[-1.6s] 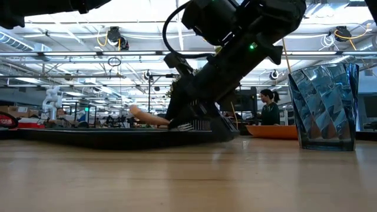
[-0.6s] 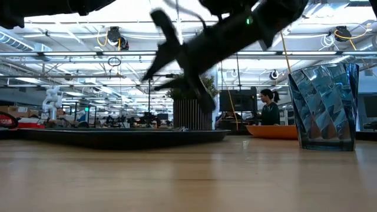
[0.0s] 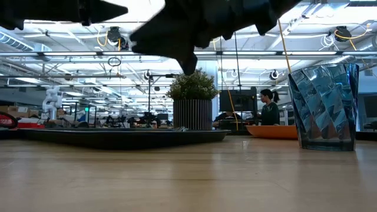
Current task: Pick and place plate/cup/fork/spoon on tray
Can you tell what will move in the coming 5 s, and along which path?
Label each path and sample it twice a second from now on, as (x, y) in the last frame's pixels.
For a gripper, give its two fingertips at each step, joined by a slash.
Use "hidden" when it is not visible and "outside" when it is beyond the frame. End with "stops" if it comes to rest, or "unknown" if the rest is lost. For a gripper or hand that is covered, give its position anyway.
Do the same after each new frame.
fork with wooden handle: (160, 130) (160, 130) (160, 130) (160, 130) (160, 130) (160, 130) (160, 130) (160, 130) hidden hidden (172, 130)
robot's left gripper: (129, 11)/(128, 10) (128, 30)/(128, 27) (130, 20)/(130, 17) (131, 24)/(131, 21) (131, 25)/(131, 22) (132, 34)/(131, 32) stops
robot's right gripper: (134, 35)/(136, 44) (190, 79)/(188, 80) (181, 88)/(179, 87) (172, 77)/(170, 75) (176, 104)/(173, 103) (177, 111)/(175, 110) (177, 129)/(175, 127) (178, 129)/(176, 127) (183, 137)/(182, 135) (178, 131)/(178, 131) (184, 135)/(183, 134)

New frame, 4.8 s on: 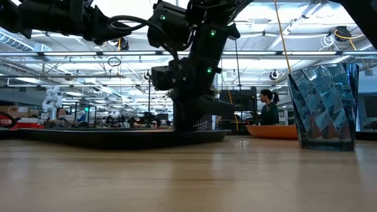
robot's right gripper: (181, 132)/(181, 132) (185, 135)/(183, 133) (191, 133)/(186, 129) (193, 137)/(189, 133) (188, 139)/(184, 135) (176, 138)/(173, 134) (176, 138)/(174, 137) (170, 135)/(170, 135) stops

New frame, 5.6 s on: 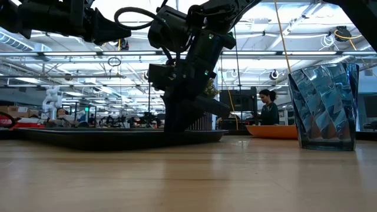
robot's left gripper: (132, 34)/(131, 32) (132, 35)/(131, 34) (131, 37)/(131, 35) (131, 37)/(131, 35) (131, 44)/(131, 43) (131, 49)/(131, 48) stops
robot's right gripper: (172, 135)/(169, 133) (175, 94)/(173, 93) (232, 54)/(232, 53) (283, 87)/(283, 86) (291, 117)/(291, 116) (289, 127)/(290, 126) (293, 135)/(294, 133) (293, 127)/(293, 127) (278, 95)/(278, 95) (285, 121)/(287, 119) (293, 134)/(295, 131)

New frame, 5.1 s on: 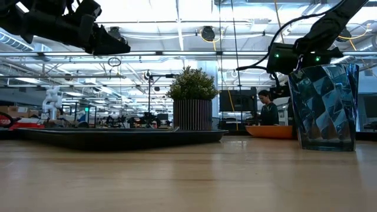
orange plate: (282, 131) (277, 106) (259, 79) (223, 56) (192, 51) (165, 66) (146, 77) (132, 84) (111, 97) (105, 113) (105, 122)
robot's left gripper: (131, 50)/(131, 49) (131, 50)/(131, 49) (131, 47)/(131, 46) (132, 44)/(132, 43) (132, 35)/(132, 33) (125, 23)/(125, 21) (123, 21)/(123, 19) (123, 22)/(123, 20) (122, 34)/(122, 31) (121, 41)/(120, 38) (121, 43)/(120, 41)
robot's right gripper: (294, 133)/(295, 131) (287, 111)/(287, 111) (260, 67)/(260, 67) (240, 52)/(240, 52) (199, 49)/(199, 49) (182, 57)/(182, 57) (161, 72)/(161, 72) (159, 75)/(159, 75) (149, 101)/(149, 101) (144, 121)/(144, 121) (144, 127)/(144, 127)

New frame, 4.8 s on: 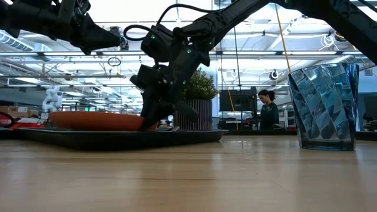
robot's left gripper: (121, 43)/(120, 40) (121, 43)/(120, 41) (121, 43)/(120, 40) (121, 42)/(120, 39) (121, 39)/(121, 36) (122, 31)/(122, 29) (123, 29)/(122, 27) stops
robot's right gripper: (143, 126)/(143, 126) (145, 127)/(144, 127) (147, 130)/(143, 126) (152, 121)/(147, 117) (156, 95)/(152, 92) (167, 94)/(168, 95) (192, 101)/(191, 101) (206, 99)/(207, 100) (274, 39)/(275, 44) (308, 68)/(305, 69) (312, 70)/(306, 70)

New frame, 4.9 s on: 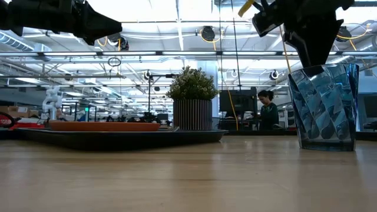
blue transparent cup: (325, 107) (326, 106) (304, 96) (217, 57) (188, 60) (223, 78) (259, 93) (297, 103) (302, 102) (307, 101) (309, 100)
robot's left gripper: (123, 28)/(122, 25) (123, 28)/(122, 25) (123, 28)/(122, 25) (123, 26)/(122, 23) (123, 26)/(122, 23) (122, 34)/(122, 31) (124, 53)/(122, 51) (96, 75)/(88, 75) (44, 104)/(25, 106) (54, 123)/(25, 130) (44, 142)/(18, 149)
robot's right gripper: (314, 71)/(309, 72) (313, 91)/(308, 90) (305, 95)/(304, 95) (217, 53)/(217, 53) (181, 44)/(181, 44) (233, 70)/(233, 70) (258, 84)/(258, 84) (297, 86)/(297, 86) (306, 83)/(306, 83) (305, 88)/(305, 88) (304, 87)/(304, 87)

